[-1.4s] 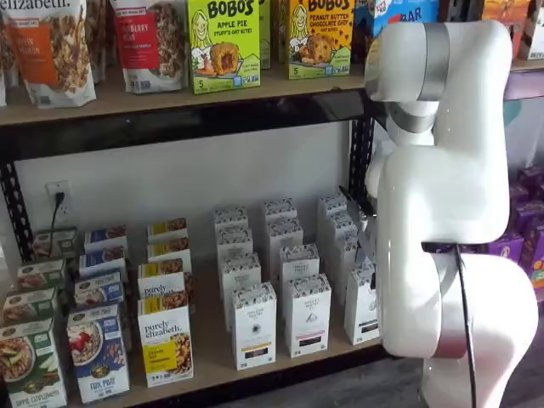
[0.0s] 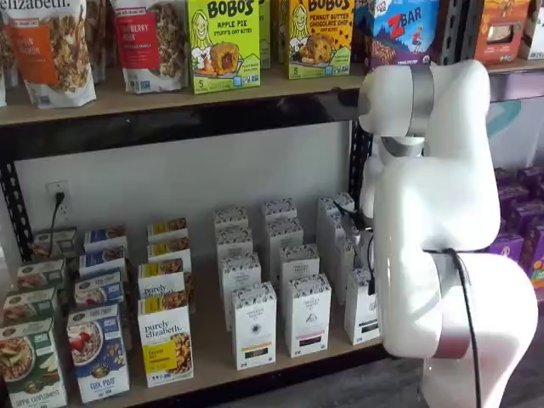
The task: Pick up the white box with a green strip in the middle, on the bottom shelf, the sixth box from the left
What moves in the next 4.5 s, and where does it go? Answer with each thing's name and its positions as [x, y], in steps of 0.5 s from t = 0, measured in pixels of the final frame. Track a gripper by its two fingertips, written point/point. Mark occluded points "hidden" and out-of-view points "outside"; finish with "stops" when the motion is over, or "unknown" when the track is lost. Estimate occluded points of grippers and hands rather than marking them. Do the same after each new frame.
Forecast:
white box with green strip: [368, 305] [368, 305] [368, 305] [368, 305] [368, 305] [370, 306] [374, 307] [376, 305] [377, 297] [382, 287]
robot gripper: [371, 294]/[400, 288] [371, 298]/[398, 292] [371, 300]/[397, 294] [370, 301]/[394, 296] [368, 301]/[391, 296] [369, 301]/[392, 295] [373, 302]/[396, 297] [377, 299]/[400, 293] [379, 290]/[403, 285] [383, 280]/[408, 275]

